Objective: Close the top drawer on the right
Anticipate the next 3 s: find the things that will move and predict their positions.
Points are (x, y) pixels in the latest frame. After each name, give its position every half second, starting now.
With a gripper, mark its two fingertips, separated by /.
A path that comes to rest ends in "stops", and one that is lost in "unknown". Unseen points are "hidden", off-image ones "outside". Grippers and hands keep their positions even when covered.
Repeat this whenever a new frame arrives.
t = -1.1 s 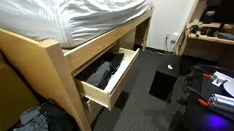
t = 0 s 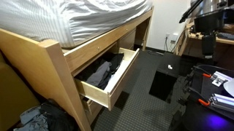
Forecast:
gripper: (208, 56)/(208, 63) (189, 63)/(181, 71) (184, 72)/(170, 78) (176, 76)/(161, 79) (166, 77)/(151, 75) (165, 80)/(151, 78) (158, 91)/(145, 88)

